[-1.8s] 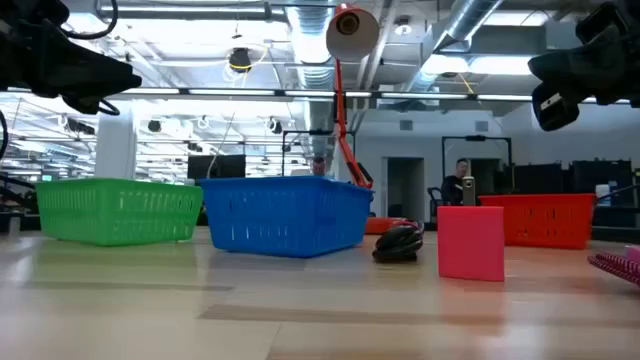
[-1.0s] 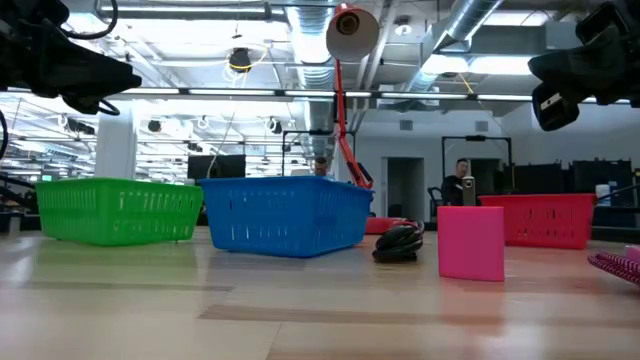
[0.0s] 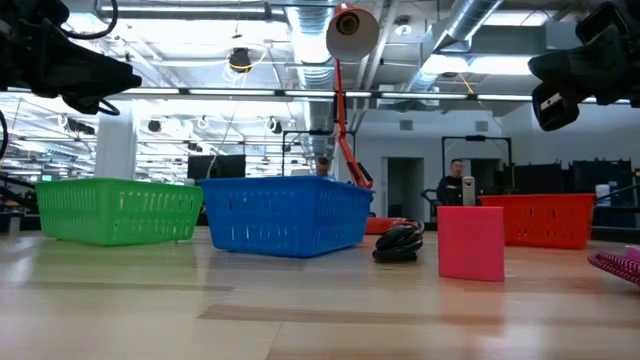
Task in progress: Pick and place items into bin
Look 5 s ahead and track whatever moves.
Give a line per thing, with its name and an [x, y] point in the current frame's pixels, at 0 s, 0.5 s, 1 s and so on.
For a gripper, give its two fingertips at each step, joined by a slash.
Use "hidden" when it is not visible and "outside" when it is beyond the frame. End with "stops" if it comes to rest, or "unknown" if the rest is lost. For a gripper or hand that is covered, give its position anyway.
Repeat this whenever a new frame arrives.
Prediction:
robot's left gripper: [142, 82]/[134, 74] [143, 79]/[136, 67] [128, 26]/[112, 5] outside outside [31, 56]/outside outside outside [3, 128]/outside outside outside

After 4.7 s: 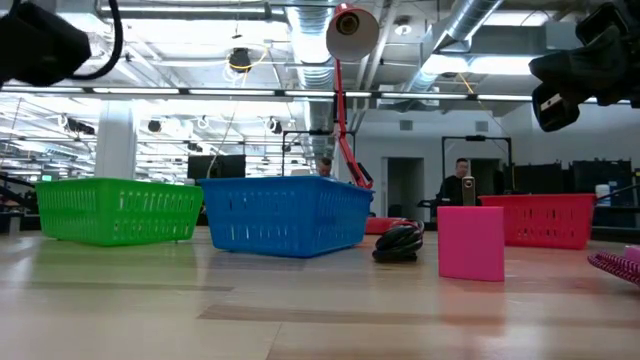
robot's left gripper: outside outside outside outside outside outside outside [14, 246]/outside outside outside outside

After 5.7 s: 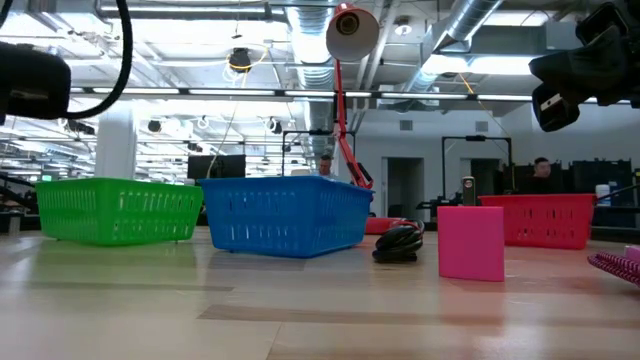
pale pink charger: hidden hidden hidden hidden hidden [15, 203] [89, 153] hidden hidden hidden hidden
robot's left gripper: outside outside outside outside outside outside [107, 151]/[78, 163] [126, 166]/[124, 172] [106, 206]/[110, 213] [97, 229]/[102, 237] [101, 228]/[100, 238]

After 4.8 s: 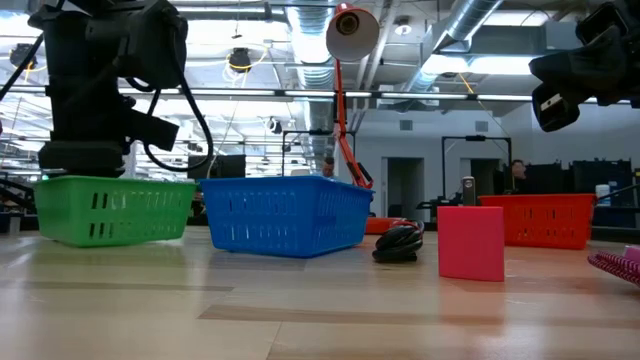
robot's left gripper: [102, 228]/[100, 238] [103, 228]/[106, 237] [99, 227]/[104, 239] [137, 176]/[141, 179] [299, 68]/[298, 49] [400, 107]/[404, 86] [424, 155]/[421, 146] [440, 130]/[441, 109] [490, 115]/[503, 88] [482, 186]/[490, 178] [480, 219]/[489, 217]
robot's right gripper: [531, 67]/[531, 67] [531, 67]/[531, 67] [533, 66]/[533, 66] [526, 46]/[526, 46] [528, 63]/[528, 64] outside/[515, 14] outside/[482, 23] outside/[465, 16] [467, 10]/[453, 34] stops

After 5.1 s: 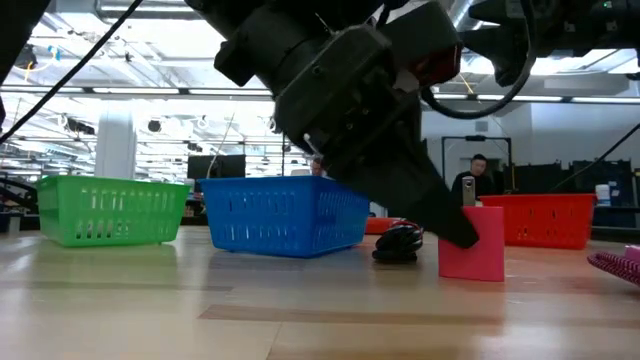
hot pink cube charger: [471, 242] [400, 170] [330, 99] [220, 65] [158, 87] [128, 145] [98, 202] [117, 222] stops
robot's left gripper: [473, 227]/[478, 226] [503, 186]/[514, 177] [336, 97]/[334, 87] [238, 27]/[240, 14] [61, 110]/[68, 107] [112, 191]/[118, 188] [83, 201]/[80, 196] [90, 197]/[87, 193] [162, 122]/[162, 121] [184, 76]/[194, 76] [197, 61]/[210, 63]
robot's right gripper: [466, 13]/[453, 36] [467, 15]/[454, 38] [470, 48]/[459, 73] [471, 64]/[460, 88] [467, 81]/[458, 103] [467, 83]/[458, 104] [468, 86]/[459, 106] [469, 90]/[460, 110] [525, 24]/[491, 56] outside outside

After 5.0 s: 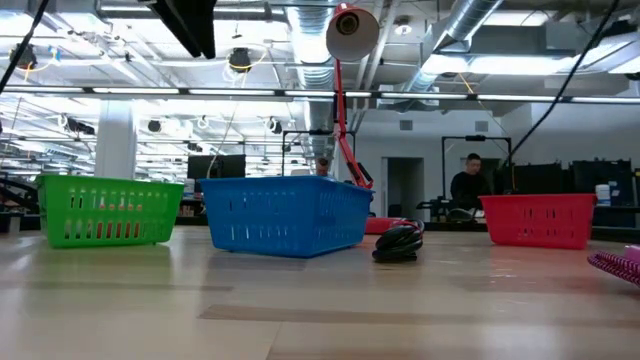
hot pink cube charger: [117, 222] [117, 222] [117, 222] [117, 222] [117, 222] [117, 222] [117, 222] [117, 222] [117, 222] [123, 222] [130, 223]
teal charger: hidden hidden hidden hidden hidden hidden [293, 92] [202, 56] [118, 134] [100, 168] [82, 203]
robot's left gripper: [197, 61]/[210, 63] [201, 58]/[214, 61] [201, 58]/[214, 61] [201, 58]/[214, 61] [201, 58]/[213, 61] [202, 58]/[214, 61] [189, 41]/[203, 42] outside [167, 5]/outside [169, 13]/[184, 6] [167, 15]/[182, 8]
robot's right gripper: outside outside outside outside outside outside/[638, 207] [297, 98]/[290, 98] [200, 59]/[202, 61] [117, 134]/[124, 131] [119, 180]/[123, 171] [109, 162]/[118, 150]

